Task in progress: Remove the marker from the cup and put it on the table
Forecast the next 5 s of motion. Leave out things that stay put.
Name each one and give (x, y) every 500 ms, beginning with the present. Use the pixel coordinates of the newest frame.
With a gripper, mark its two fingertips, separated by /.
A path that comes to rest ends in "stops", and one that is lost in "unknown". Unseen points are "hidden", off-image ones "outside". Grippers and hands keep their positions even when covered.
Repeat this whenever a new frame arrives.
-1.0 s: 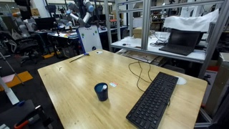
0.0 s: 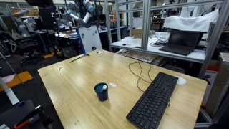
gripper: (54, 39)/(52, 36) (71, 53)/(69, 47) (70, 54)/(69, 47) (78, 60)/(82, 50) (87, 73)/(96, 63) (93, 77)/(104, 68) (98, 83)/(107, 75) (100, 85)/(106, 80) (100, 89)/(103, 87) (99, 91)/(104, 87) (102, 89)/(102, 89)

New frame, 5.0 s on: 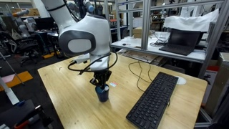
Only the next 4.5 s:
white marker with black cap: (103, 92) (103, 93) (103, 95) (102, 95) (101, 88) (102, 76) (96, 65) (84, 62) (85, 75) (88, 80)
gripper: (102, 89)/(102, 89) (100, 86)/(102, 85) (97, 94)/(105, 87) (102, 94)/(104, 92) (101, 88)/(103, 86) (103, 76)/(104, 74) (96, 62)/(98, 60) (85, 61)/(86, 59) (87, 76)/(88, 75) (88, 82)/(91, 78)

